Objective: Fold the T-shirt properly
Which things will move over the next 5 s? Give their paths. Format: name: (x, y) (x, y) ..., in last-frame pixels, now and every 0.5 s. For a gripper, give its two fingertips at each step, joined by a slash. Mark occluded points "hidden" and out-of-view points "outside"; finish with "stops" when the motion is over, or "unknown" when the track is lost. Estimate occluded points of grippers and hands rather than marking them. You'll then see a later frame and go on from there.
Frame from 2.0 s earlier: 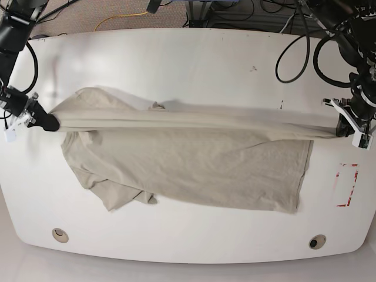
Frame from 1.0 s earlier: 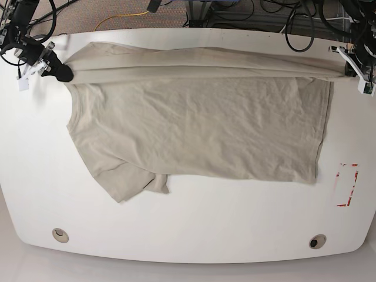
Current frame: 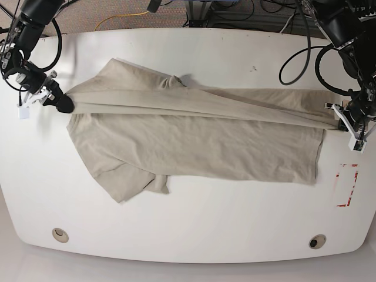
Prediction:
beige T-shirt: (193, 133) (195, 131) (195, 131) (195, 131) (196, 135) (197, 139) (194, 138) stops
robot's left gripper: (344, 132)/(343, 132) (350, 135)/(328, 128) (356, 143)/(335, 136) (357, 141)/(336, 134) (358, 139)/(337, 131) (363, 135)/(342, 127) (362, 135)/(341, 127) (358, 130)/(337, 123) (351, 128)/(330, 121) (336, 124)/(314, 117) (337, 123)/(316, 116)
robot's right gripper: (68, 113)/(68, 113) (60, 111)/(54, 101) (98, 83)/(92, 74) (121, 75)/(115, 68) (122, 86)/(121, 86) (101, 119)/(101, 119) (95, 137)/(95, 137) (91, 150)/(81, 144) (70, 120)/(55, 114) (84, 107)/(66, 103) (84, 107)/(71, 104)

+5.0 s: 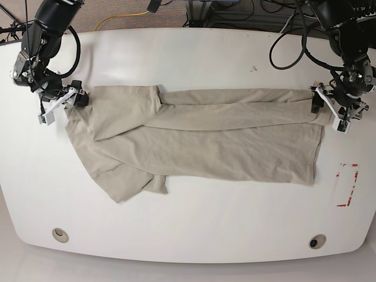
beige T-shirt: (193, 138) (193, 132) (193, 125) (196, 101) (197, 92) stops
robot's left gripper: (336, 122)/(315, 116) (330, 112)/(314, 108) (320, 96)/(319, 96) (329, 72)/(328, 71) (342, 80)/(323, 72) (352, 117)/(331, 108) (363, 145)/(343, 140) (354, 149)/(335, 145) (341, 152)/(323, 150) (337, 147)/(320, 148) (326, 149)/(309, 150)
robot's right gripper: (84, 107)/(71, 104) (81, 106)/(73, 105) (76, 93)/(74, 93) (75, 61)/(74, 61) (71, 66)/(48, 63) (70, 98)/(46, 98) (88, 137)/(66, 135) (101, 149)/(82, 147) (115, 151)/(96, 149) (117, 149)/(104, 147) (117, 148)/(105, 147)

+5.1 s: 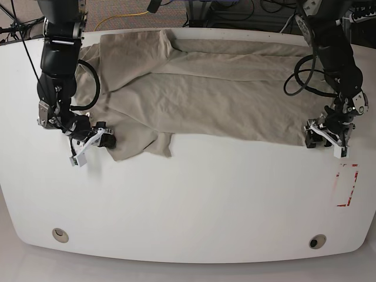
beige T-shirt: (197, 92) (202, 96) (210, 96) (211, 91) (211, 90) (211, 90) (211, 91) (215, 90) (218, 86) (217, 81) (215, 79)
robot's left gripper: (324, 149)/(311, 150) (327, 150)/(326, 150) (342, 148)/(341, 148) (344, 126)/(343, 126) (345, 126)/(344, 126) (344, 126)/(344, 126) (344, 125)/(343, 125) (348, 136)/(347, 136) (351, 130)/(350, 130) (349, 109)/(348, 109) (359, 113)/(343, 107)
robot's right gripper: (115, 147)/(106, 147) (107, 151)/(107, 151) (91, 156)/(91, 156) (97, 121)/(96, 121) (124, 148)/(104, 152) (144, 140)/(125, 145) (137, 143)/(137, 143) (114, 140)/(113, 140) (112, 112)/(112, 112) (116, 98)/(114, 99) (120, 91)/(105, 98)

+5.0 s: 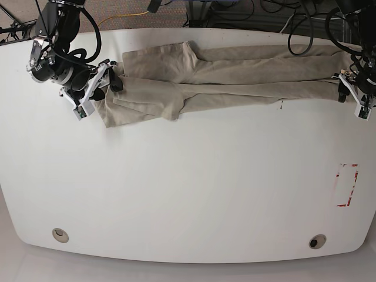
beige T-shirt: (215, 79) (215, 81) (210, 87) (206, 93) (202, 97) (200, 96) (200, 96) (200, 97) (190, 99) (175, 100) (172, 100)
robot's left gripper: (359, 112)/(342, 106) (371, 107)/(354, 103) (361, 85)/(351, 84) (345, 109)/(335, 107) (353, 118)/(336, 116) (338, 98)/(322, 96) (330, 106)/(315, 107) (316, 105)/(315, 105) (297, 121)/(295, 120) (237, 125)/(235, 123) (237, 129)/(228, 124)
robot's right gripper: (120, 91)/(105, 97) (125, 100)/(109, 107) (141, 100)/(126, 105) (113, 108)/(104, 109) (102, 112)/(93, 112) (106, 110)/(97, 111) stops

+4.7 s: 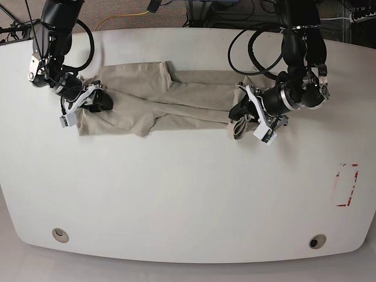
beige T-shirt: (172, 100) (173, 100) (174, 101) (175, 101) (174, 101) (171, 102) (165, 106) (158, 111) (160, 115) (166, 119) (171, 119)
robot's left gripper: (235, 124)/(233, 123) (217, 126)/(204, 115) (234, 140)/(220, 127) (260, 116)/(249, 108) (259, 110)/(249, 104) (259, 110)/(249, 104) (259, 112)/(249, 105) (238, 122)/(228, 113) (207, 125)/(198, 117) (190, 124)/(180, 117) (187, 129)/(177, 122)
robot's right gripper: (109, 110)/(100, 111) (109, 110)/(100, 111) (109, 111)/(100, 112) (109, 118)/(98, 120) (75, 127)/(56, 122) (89, 118)/(73, 111) (98, 111)/(89, 107) (81, 126)/(79, 126) (112, 134)/(110, 135) (157, 132)/(155, 133) (177, 130)/(175, 132)

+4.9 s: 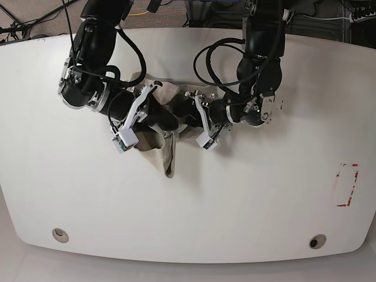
beige T-shirt: (171, 119) (172, 119) (172, 119) (170, 119) (174, 114) (174, 114) (174, 114) (174, 114) (173, 114) (174, 116) (180, 119)
robot's left gripper: (187, 126)/(178, 118) (210, 133)/(200, 126) (208, 116)/(206, 114) (197, 110)/(195, 109) (210, 122)/(207, 121) (245, 142)/(242, 140) (246, 134)/(243, 132) (211, 119)/(208, 117) (177, 108)/(174, 104) (179, 100)/(177, 97) (211, 132)/(209, 129)
robot's right gripper: (174, 129)/(172, 131) (174, 131)/(172, 132) (175, 129)/(173, 131) (194, 127)/(192, 128) (206, 101)/(187, 122) (199, 99)/(182, 117) (208, 82)/(193, 97) (192, 97)/(175, 116) (138, 146)/(127, 152) (134, 140)/(125, 144) (142, 111)/(132, 116)

